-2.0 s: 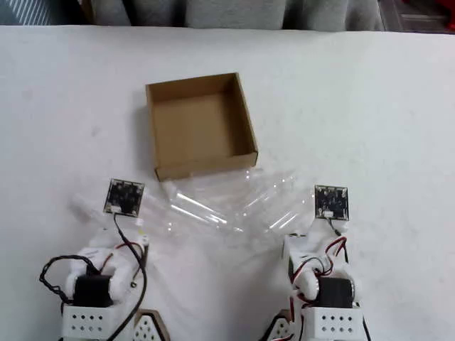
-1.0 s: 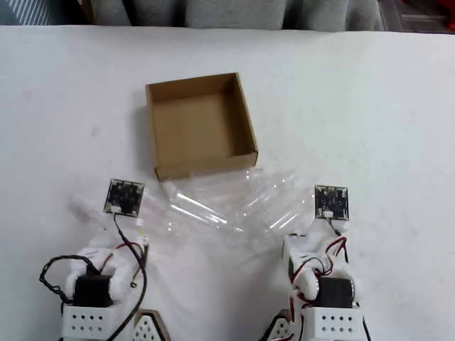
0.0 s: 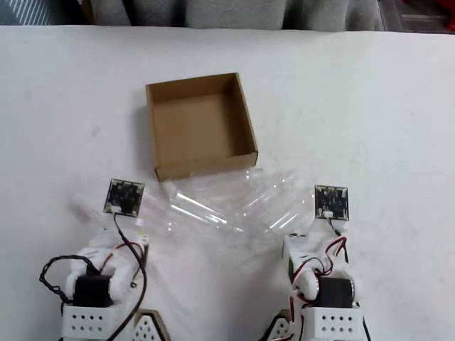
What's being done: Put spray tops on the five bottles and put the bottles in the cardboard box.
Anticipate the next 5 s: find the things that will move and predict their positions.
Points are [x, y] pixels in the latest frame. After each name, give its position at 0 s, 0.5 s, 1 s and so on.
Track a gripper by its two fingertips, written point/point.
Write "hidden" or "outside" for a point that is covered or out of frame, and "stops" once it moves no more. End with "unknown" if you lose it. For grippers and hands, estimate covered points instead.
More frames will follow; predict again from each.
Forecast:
clear plastic bottle: [145, 212] [145, 212] [145, 212] [145, 212] [145, 212] [145, 212] [153, 210] [163, 207] [162, 196] [139, 174] hidden
clear plastic bottle: [205, 212] [205, 212] [205, 212] [205, 212] [205, 212] [205, 212] [209, 213] [215, 214] [216, 214] [208, 210] [208, 210]
clear plastic bottle: [290, 215] [290, 215] [290, 215] [290, 215] [290, 215] [290, 215] [291, 216] [293, 217] [295, 219] [299, 221] [300, 222]
left gripper: [132, 226]/[141, 228] [125, 211]/[134, 213] [114, 205]/[123, 210] [134, 220]/[135, 239] [147, 206]/[141, 242] [154, 201]/[147, 243] [159, 199]/[155, 238] [165, 196]/[164, 230] [158, 187]/[164, 214] [99, 166]/[114, 187] [37, 169]/[44, 185]
right gripper: [293, 234]/[303, 235] [294, 234]/[304, 235] [299, 234]/[309, 235] [299, 234]/[309, 235] [299, 234]/[309, 235] [299, 234]/[309, 235] [299, 234]/[309, 235] [299, 234]/[309, 235] [304, 224]/[314, 225] [293, 198]/[305, 197] [241, 202]/[260, 195]

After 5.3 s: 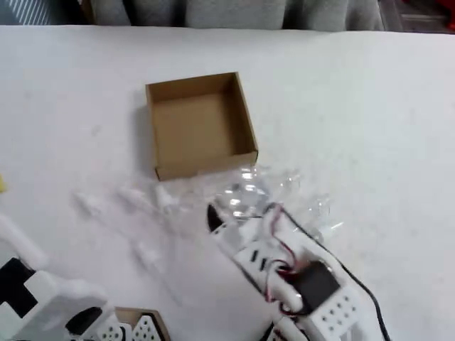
clear plastic bottle: hidden hidden hidden hidden [107, 134] [156, 142] [195, 153] [200, 165] [200, 171] [200, 175] [199, 176]
white spray top: [153, 264] [152, 264] [151, 263] [151, 263] hidden [304, 36] [279, 26] [237, 26] [223, 61] [211, 90] [203, 115]
white spray top: [95, 212] [91, 217] [87, 223] [82, 229] stops
left gripper: [0, 170]/[3, 183] [0, 173]/[2, 186] [0, 176]/[1, 189] [0, 179]/[0, 192] [55, 154]/[83, 156] [141, 136]/[182, 146] [178, 137]/[222, 151] [180, 147]/[226, 160] [183, 152]/[227, 166] [186, 154]/[227, 169] [186, 154]/[227, 170]
right gripper: [210, 204]/[233, 193] [186, 223]/[206, 212] [163, 242]/[178, 230] [139, 261]/[151, 249] [206, 189]/[220, 180] [268, 79]/[293, 77] [257, 14]/[296, 15] [214, 8]/[260, 7] [202, 48]/[242, 44] [192, 80]/[226, 74] [186, 101]/[225, 90]

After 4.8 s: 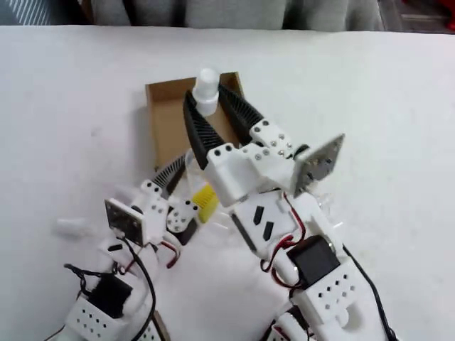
clear plastic bottle: [200, 175] [198, 176] [192, 167] [188, 144] [190, 137] [190, 137] [195, 147] [196, 160] [196, 164] [192, 156] [178, 126]
white spray top: [205, 101] [200, 137] [184, 131] [184, 101] [187, 93] [184, 92] [184, 104] [182, 119] [174, 137] [167, 144] [163, 108]
left gripper: [186, 154]/[227, 170] [186, 154]/[226, 170] [172, 149]/[216, 159] [170, 128]/[211, 134] [173, 122]/[212, 127] [172, 122]/[211, 126] [173, 134]/[215, 137] [172, 146]/[216, 150] [168, 155]/[215, 159] [161, 152]/[209, 155] [154, 118]/[196, 122]
right gripper: [188, 91]/[219, 84] [183, 116]/[234, 98] [243, 124]/[259, 121] [249, 158]/[257, 157] [224, 177]/[234, 174] [206, 191]/[227, 178] [199, 196]/[224, 175] [197, 197]/[221, 174] [201, 196]/[226, 173] [215, 192]/[240, 173] [236, 188]/[256, 180]

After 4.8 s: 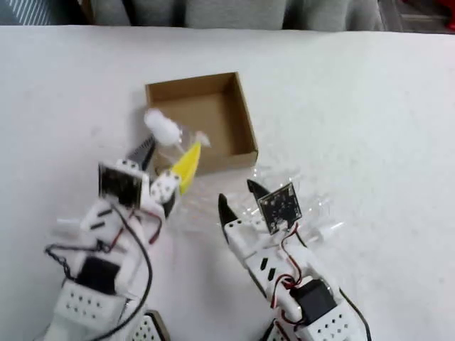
clear plastic bottle: [182, 146] [171, 97] [170, 92] [168, 86] [168, 84] [167, 84] [166, 84] [163, 86] stops
white spray top: [165, 130] [160, 75] [160, 69] [161, 63] [161, 60] [161, 59] [159, 59] [156, 61] stops
left gripper: [154, 136]/[199, 141] [154, 91]/[192, 92] [153, 86]/[189, 87] [152, 81]/[186, 82] [152, 78]/[185, 80] [151, 77]/[185, 79] [148, 77]/[185, 79] [142, 77]/[184, 80] [135, 77]/[182, 81] [129, 77]/[178, 87] [128, 98]/[177, 113]
right gripper: [221, 193]/[247, 180] [259, 181]/[268, 180] [259, 180]/[267, 178] [259, 179]/[265, 177] stops

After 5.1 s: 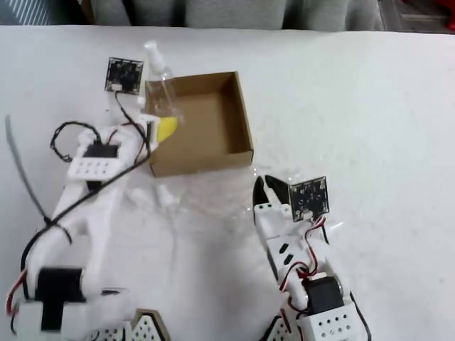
left gripper: [128, 104]/[177, 119] [132, 150]/[162, 164] [145, 191]/[158, 206] [197, 217]/[192, 243] [216, 217]/[207, 248] [226, 210]/[218, 245] [236, 204]/[228, 243] [234, 201]/[227, 243] [229, 200]/[223, 243] [227, 201]/[223, 243] [231, 206]/[228, 241]
right gripper: [259, 176]/[266, 175] [279, 175]/[286, 175] [301, 176]/[308, 176] [329, 183]/[336, 184] [334, 185]/[341, 186] stops

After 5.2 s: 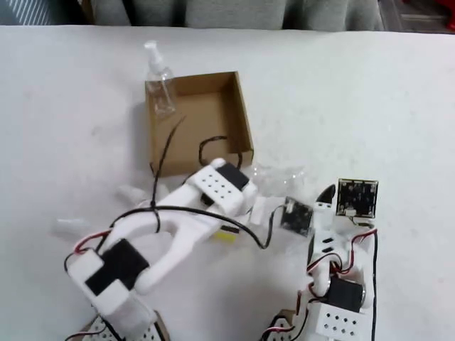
clear plastic bottle: [222, 217] [209, 202] [114, 176] hidden hidden hidden hidden hidden hidden hidden [91, 131]
white spray top: [82, 229] [82, 229] hidden hidden [82, 229] [82, 229] [85, 225] [96, 205] [141, 177] [220, 141] [253, 122]
left gripper: [232, 207]/[230, 240] [217, 189]/[229, 217] [101, 165]/[135, 178] outside outside outside outside outside outside outside [70, 107]/[115, 108]
right gripper: [333, 185]/[341, 186] [332, 185]/[340, 186] [332, 185]/[340, 186] [244, 204]/[250, 201] [163, 222]/[168, 213] [117, 233]/[122, 216] [81, 237]/[87, 215] [89, 214]/[98, 196] [130, 184]/[143, 170] [207, 144]/[227, 133] [241, 121]/[264, 112]

